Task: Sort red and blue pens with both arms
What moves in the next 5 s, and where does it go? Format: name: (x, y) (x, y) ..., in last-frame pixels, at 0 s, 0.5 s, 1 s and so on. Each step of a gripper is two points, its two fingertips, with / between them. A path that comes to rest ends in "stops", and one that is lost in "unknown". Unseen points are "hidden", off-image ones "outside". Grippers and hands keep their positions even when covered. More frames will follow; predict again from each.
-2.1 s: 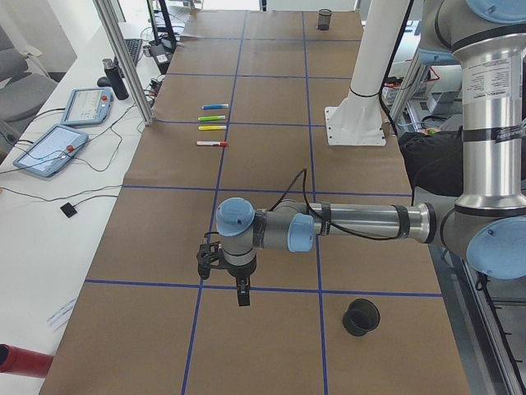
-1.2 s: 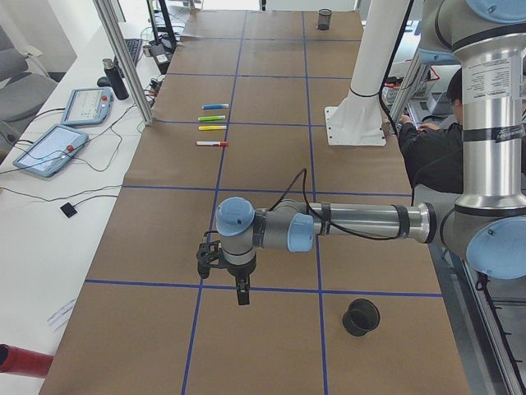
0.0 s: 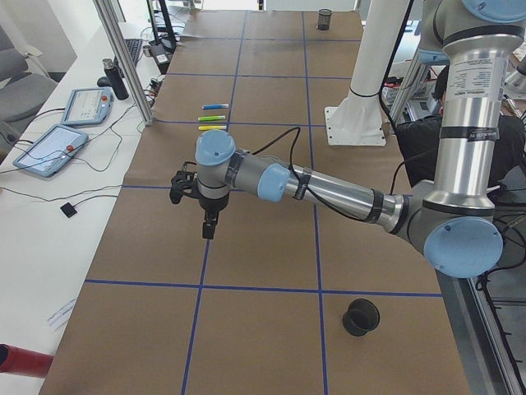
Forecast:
robot's left gripper: (209, 236)/(215, 210) (195, 206)/(204, 184) (187, 183)/(195, 163) (196, 154)/(201, 137) (205, 141)/(209, 126) (211, 144)/(214, 130) (214, 147)/(217, 135) (216, 149)/(219, 139) (218, 148)/(220, 141) (219, 147)/(220, 143) (218, 142)/(218, 140)
robot's right gripper: (261, 13)/(259, 7) (253, 13)/(251, 7) (253, 15)/(250, 10) (253, 16)/(250, 11) (249, 25)/(248, 20) (245, 31)/(244, 25) (244, 33)/(242, 27) stops

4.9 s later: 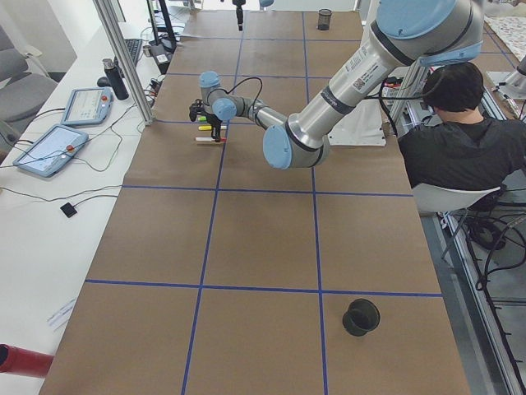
white pen with red cap: (210, 139) (202, 142) (193, 146) (184, 149) (190, 158) (196, 168) (195, 173) (194, 178) (194, 183) (194, 187) (200, 222)
robot's left gripper: (218, 142)/(219, 140) (207, 142)/(207, 140) (198, 151)/(198, 148) (194, 151)/(194, 148) (195, 155)/(194, 152) (206, 167)/(205, 164) (208, 173)/(207, 171) (205, 178)/(205, 175) (204, 179)/(204, 176) (204, 190)/(204, 187) (203, 221)/(203, 218)
robot's right gripper: (241, 33)/(240, 28) (232, 39)/(232, 33) (224, 63)/(225, 55) (220, 88)/(222, 79) (222, 101)/(223, 91) (223, 107)/(225, 97) (224, 111)/(225, 101) (224, 111)/(224, 104) (224, 110)/(224, 106) (222, 108)/(223, 106) (216, 100)/(216, 99)

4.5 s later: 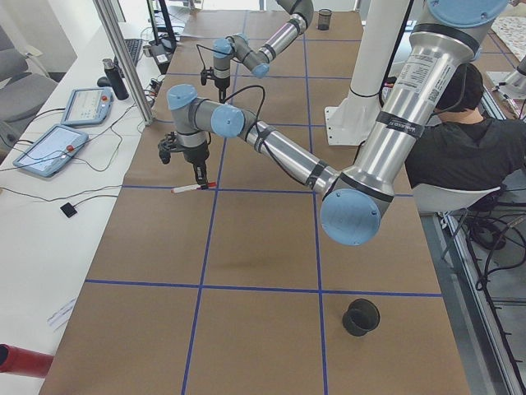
white pen with red cap: (194, 188) (201, 224) (211, 259) (258, 283) (298, 303) hidden hidden hidden (366, 296) (369, 302) (364, 304)
blue pen: hidden hidden (206, 83) (206, 62) (207, 42) (207, 35) (206, 27) (209, 19) (216, 11) (229, 4) hidden
robot's left gripper: (204, 191)/(204, 188) (204, 224)/(204, 220) (226, 266)/(226, 261) (264, 297)/(263, 292) (310, 296)/(307, 292) (322, 288)/(317, 284) (335, 276)/(329, 274) (360, 278)/(354, 277) (370, 282)/(364, 281) (373, 285)/(368, 285) (373, 287)/(367, 286)
robot's right gripper: (222, 108)/(222, 106) (216, 100)/(216, 98) (215, 85)/(215, 83) (215, 68)/(214, 65) (216, 46)/(216, 44) (217, 35)/(216, 33) (216, 30)/(216, 28) (217, 22)/(216, 20) (227, 11)/(226, 9) (242, 4)/(241, 2) outside

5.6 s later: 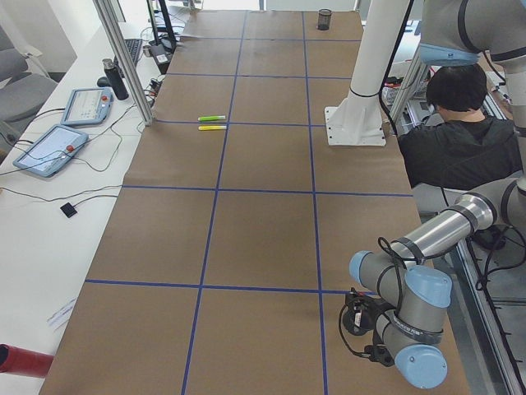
blue pen: hidden hidden (280, 1) (290, 1) (310, 1) (328, 2) (330, 3) (330, 6) (328, 11) (325, 17) (325, 19)
robot's left gripper: (383, 292)/(355, 290) (362, 295)/(331, 288) (326, 296)/(297, 279) (289, 294)/(265, 267) (273, 290)/(252, 262) (270, 292)/(250, 264) (269, 292)/(250, 263) (270, 292)/(251, 263) (270, 292)/(251, 264) (270, 292)/(251, 264) (266, 289)/(248, 260)
robot's right gripper: outside outside outside outside outside outside outside (339, 1)/(339, 1) (338, 3)/(339, 3) (336, 4)/(339, 1) outside

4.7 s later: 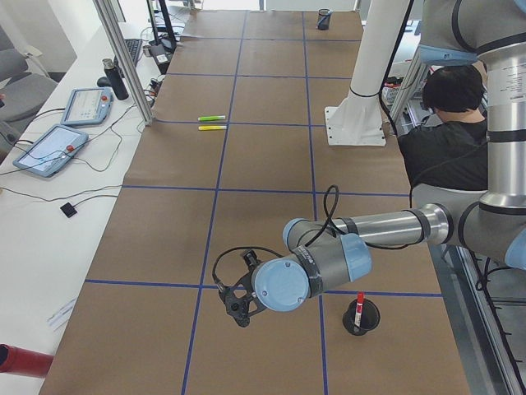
robot's left gripper: (270, 291)/(251, 263) (264, 289)/(246, 260) (253, 307)/(241, 275) (237, 307)/(232, 276) (233, 284)/(231, 254) (236, 279)/(235, 249) (242, 283)/(239, 253) stops
robot's right gripper: (333, 3)/outside outside outside outside outside (258, 6)/(262, 0) (253, 9)/(257, 4) (254, 12)/(258, 6) stops

